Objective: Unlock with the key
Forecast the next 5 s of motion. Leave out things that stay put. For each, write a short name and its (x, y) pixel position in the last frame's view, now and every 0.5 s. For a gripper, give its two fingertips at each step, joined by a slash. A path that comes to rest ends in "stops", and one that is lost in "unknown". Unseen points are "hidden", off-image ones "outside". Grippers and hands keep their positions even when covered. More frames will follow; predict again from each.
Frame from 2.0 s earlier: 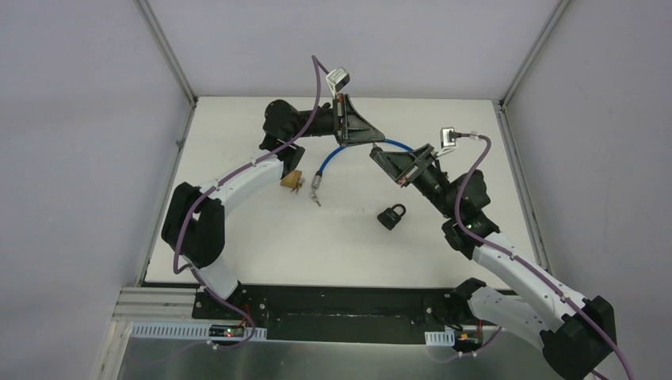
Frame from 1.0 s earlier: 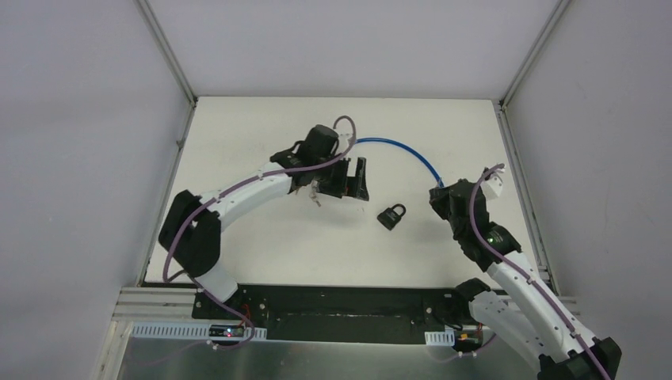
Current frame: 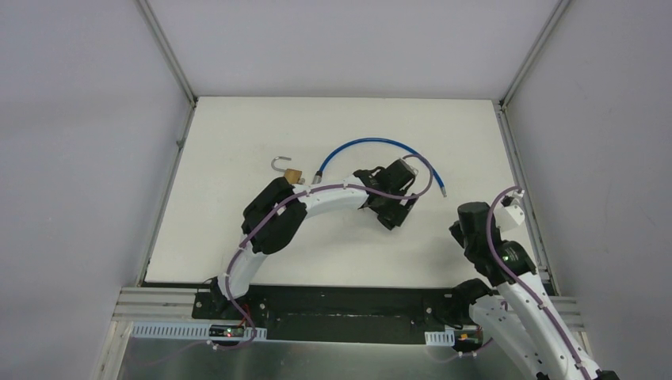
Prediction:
left gripper: (392, 229)/(379, 218) (383, 220)/(367, 213) (375, 211)/(356, 208) (369, 204)/(347, 204) (367, 199)/(346, 197) (363, 191)/(347, 189) (359, 187)/(349, 186) (357, 189)/(350, 188) (356, 190)/(348, 188) (361, 193)/(353, 191) (373, 202)/(365, 201)
right gripper: (453, 227)/(450, 230) (446, 226)/(444, 229) (440, 224)/(437, 228) (433, 222)/(430, 226) (428, 222)/(425, 225) stops

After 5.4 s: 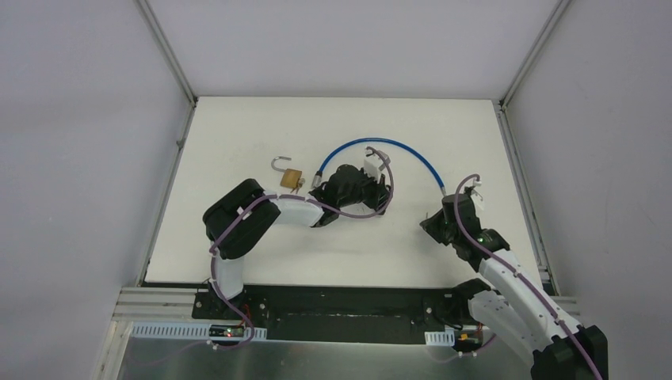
key with black head: (426, 220) (426, 220) (426, 219) (429, 221) (434, 222) (438, 224) (442, 227) (442, 229) (441, 229) (441, 228) (435, 224)
left gripper: (381, 208)/(375, 209) (380, 206)/(374, 209) (378, 204)/(374, 210) (378, 205)/(373, 210) (379, 207)/(373, 211) (379, 208)/(372, 211) (380, 210)/(373, 211) (383, 213)/(375, 214) (384, 224)/(375, 223) (383, 222)/(374, 221) (376, 213)/(369, 213)
right gripper: (423, 222)/(420, 225) (423, 221)/(420, 224) (423, 221)/(421, 224) (426, 222)/(424, 225) (431, 223)/(428, 226) (435, 225)/(432, 228) (438, 228)/(435, 231) (439, 230)/(437, 233) (438, 230)/(436, 233) (438, 229)/(435, 232) (432, 225)/(430, 228)

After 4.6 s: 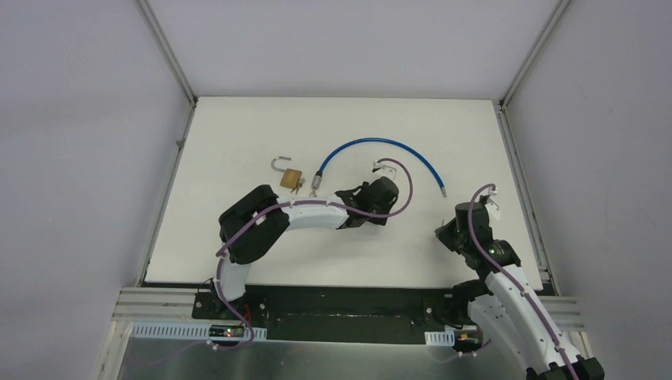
black padlock: hidden (371, 208) (360, 161) (360, 126) (345, 143) (331, 142) (331, 136) (333, 134) (335, 132) (332, 128) (330, 129)
key with black head: (441, 228) (434, 223) (397, 185) (376, 170) (375, 189) (376, 188) (371, 175) (364, 165) (358, 157) stops
left gripper: (383, 220)/(374, 220) (375, 211)/(368, 211) (366, 161)/(361, 166) (366, 124)/(363, 131) (351, 144)/(348, 150) (337, 146)/(333, 152) (338, 138)/(334, 145) (340, 135)/(337, 142) (341, 133)/(339, 139) stops
right gripper: (438, 229)/(435, 232) (431, 224)/(428, 227) (396, 188)/(394, 193) (378, 174)/(375, 181) (378, 193)/(376, 199) (380, 193)/(378, 198) (374, 180)/(372, 186) (367, 170)/(365, 176) (361, 163)/(358, 168) stops

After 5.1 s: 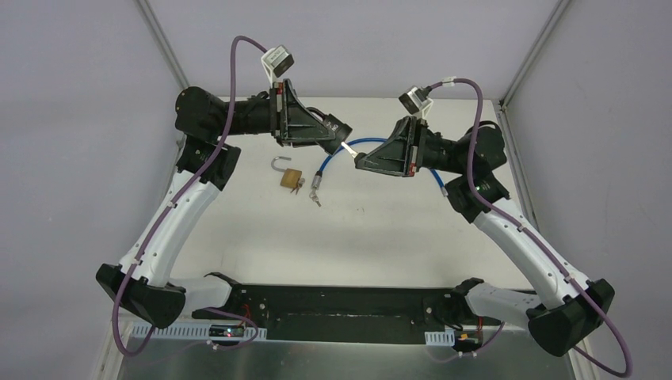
black padlock: (330, 129) (329, 132) (329, 133) (328, 138) (325, 143) (322, 138) (324, 129) (331, 135) (333, 146) (335, 153) (337, 156)
key with black head: (354, 154) (353, 157) (353, 157) (349, 158) (341, 158) (338, 152) (341, 140) (347, 147) (349, 159) (350, 167) (352, 169)
left gripper: (336, 132)/(334, 138) (335, 135)/(333, 140) (335, 136)/(333, 142) (335, 141)/(333, 147) (333, 148)/(330, 153) (330, 143)/(328, 148) (331, 134)/(329, 139) (339, 141)/(337, 146) (341, 153)/(339, 158) (342, 160)/(340, 165) (343, 163)/(340, 167)
right gripper: (357, 161)/(355, 166) (356, 162)/(354, 167) (356, 163)/(353, 168) (350, 162)/(348, 168) (342, 161)/(340, 166) (338, 155)/(336, 160) (345, 140)/(344, 147) (381, 135)/(380, 153) (371, 131)/(373, 141) (348, 136)/(349, 141) (339, 144)/(340, 148)

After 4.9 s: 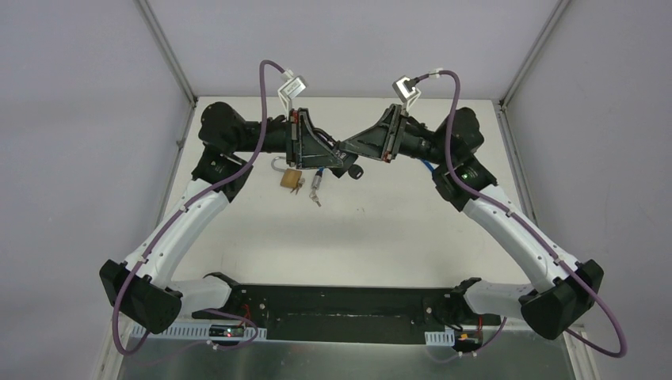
black padlock: (336, 155) (338, 158) (343, 153) (353, 147) (351, 156) (345, 175) (351, 183) (356, 190) (371, 200) (376, 207) (368, 202)
key with black head: (352, 168) (352, 172) (359, 171) (363, 168) (358, 179) (348, 200) (352, 207) (355, 213) (368, 220) (373, 226) (365, 217)
left gripper: (342, 162)/(340, 166) (343, 165)/(341, 170) (353, 158)/(351, 163) (358, 146)/(356, 152) (354, 157)/(352, 162) (347, 178)/(344, 181) (344, 186)/(334, 186) (341, 193)/(323, 191) (332, 193)/(309, 193) (334, 195)/(310, 197) (336, 185)/(313, 191)
right gripper: (340, 143)/(341, 147) (337, 147)/(338, 151) (345, 144)/(346, 149) (358, 138)/(359, 143) (357, 143)/(358, 146) (344, 157)/(345, 162) (346, 164)/(347, 168) (348, 168)/(349, 172) (368, 182)/(372, 185) (375, 191)/(380, 194) (365, 186)/(370, 189)

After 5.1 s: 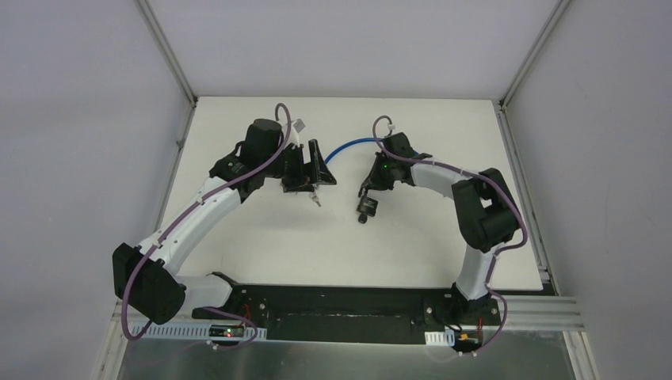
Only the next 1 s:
left gripper: (336, 183)/(314, 189) (334, 173)/(310, 182) (303, 175)/(276, 187)
right gripper: (362, 185)/(368, 188) (355, 169)/(372, 179) (394, 170)/(411, 178)

